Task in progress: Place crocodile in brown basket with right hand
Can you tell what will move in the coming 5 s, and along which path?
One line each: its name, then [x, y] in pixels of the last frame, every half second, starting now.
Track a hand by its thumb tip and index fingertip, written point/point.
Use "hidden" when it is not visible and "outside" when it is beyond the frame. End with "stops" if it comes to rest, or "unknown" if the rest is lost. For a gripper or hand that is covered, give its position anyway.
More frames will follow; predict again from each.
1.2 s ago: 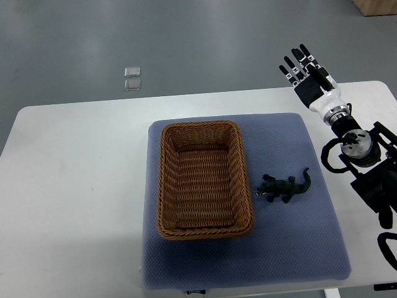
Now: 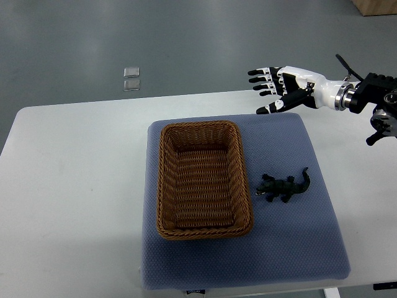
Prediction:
dark green toy crocodile: [285, 187] [285, 187] [285, 187] [285, 187] [284, 188] [285, 187] [286, 183] [288, 171] [294, 144] [271, 116] [220, 127]
white and black five-fingered robot hand: [258, 112]/[249, 73] [272, 143]/[254, 107] [285, 175]/[259, 141] [295, 201]/[263, 169] [291, 204]/[261, 173] [289, 198]/[267, 179] [288, 190]/[271, 179] [291, 175]/[274, 167] [298, 149]/[280, 140] [277, 121]/[257, 112] [227, 131]/[206, 122]

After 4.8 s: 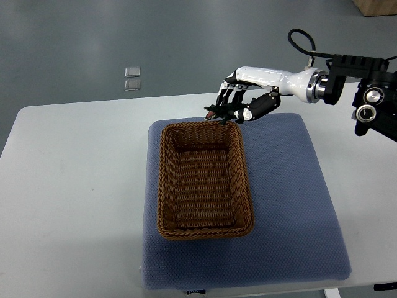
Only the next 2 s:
dark green toy crocodile: [232, 111] [203, 150] [201, 168] [198, 184] [198, 183]
white and black five-fingered robot hand: [239, 115]/[218, 106] [208, 155]/[189, 147] [202, 168]/[186, 159] [200, 166]/[184, 147] [200, 138]/[188, 91]

